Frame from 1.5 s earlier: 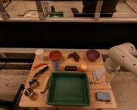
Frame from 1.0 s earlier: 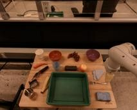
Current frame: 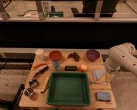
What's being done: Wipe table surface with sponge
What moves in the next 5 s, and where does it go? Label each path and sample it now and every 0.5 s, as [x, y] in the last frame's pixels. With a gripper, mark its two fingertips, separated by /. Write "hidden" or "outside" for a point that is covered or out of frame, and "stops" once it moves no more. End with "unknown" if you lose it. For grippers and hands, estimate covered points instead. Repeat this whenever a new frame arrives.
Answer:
robot's right gripper: [107, 80]/[103, 64] [107, 80]/[103, 64] [107, 80]/[103, 64] [107, 80]/[103, 64] [107, 83]/[103, 67] [108, 89]/[102, 72] [109, 96]/[103, 78] [110, 99]/[103, 81] [109, 102]/[102, 83] [110, 106]/[103, 88] [109, 105]/[102, 88]

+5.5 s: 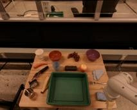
robot's right gripper: [109, 107]/[101, 89] [109, 105]/[102, 88] [108, 103]/[103, 86] [108, 103]/[103, 87] [107, 100]/[103, 88] [106, 96]/[104, 91] [107, 96]/[106, 91] [106, 94]/[105, 90] [105, 90]/[104, 88] [105, 90]/[104, 89] [104, 92]/[103, 90]

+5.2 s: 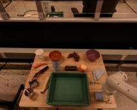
blue-gray sponge: [102, 97] [104, 96] [106, 96] [106, 97] [104, 98] [104, 99] [108, 99] [106, 95] [104, 96] [102, 97] [105, 97]
robot's right gripper: [103, 93]/[103, 91] [105, 96]/[104, 94] [109, 94]/[108, 93] [106, 90]/[105, 89] [103, 92]/[102, 90] [105, 96]/[105, 94] [110, 96]/[109, 94] [108, 91]/[108, 90] [104, 91]/[103, 89] [104, 95]/[103, 93] [109, 97]/[108, 95]

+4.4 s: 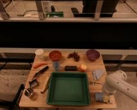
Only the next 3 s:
blue-gray sponge: [102, 97] [104, 97] [107, 97] [104, 97] [104, 95] [103, 93] [103, 93]
robot's right gripper: [103, 93]/[103, 91] [108, 97]/[107, 96] [109, 94]/[109, 93] [106, 93]/[105, 91] [106, 95]/[104, 87] [107, 99]/[103, 83] [106, 98]/[103, 83]

